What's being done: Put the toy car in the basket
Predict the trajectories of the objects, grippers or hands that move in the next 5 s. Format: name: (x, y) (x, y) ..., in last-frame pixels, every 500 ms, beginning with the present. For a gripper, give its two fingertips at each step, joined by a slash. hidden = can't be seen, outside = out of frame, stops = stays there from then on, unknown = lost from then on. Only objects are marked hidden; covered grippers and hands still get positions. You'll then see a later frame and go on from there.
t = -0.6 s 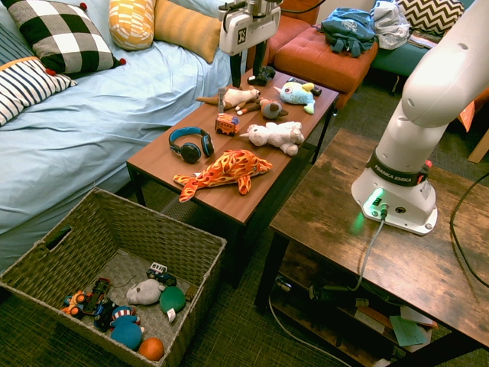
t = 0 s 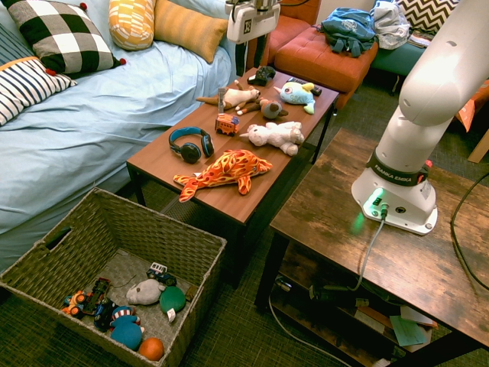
orange toy car: (227, 125) (227, 125) (227, 125) (227, 125) (227, 124) (227, 123) (224, 114) (196, 116) (171, 162) (179, 219) (188, 275)
robot gripper: (240, 76)/(256, 67) (235, 91)/(249, 83) (230, 106)/(242, 98) (225, 120)/(236, 113) (225, 120)/(235, 114) (226, 121)/(233, 115) (223, 111)/(229, 107) (194, 112)/(202, 106) (160, 139)/(170, 128) (146, 145)/(158, 131) (132, 151)/(147, 134)

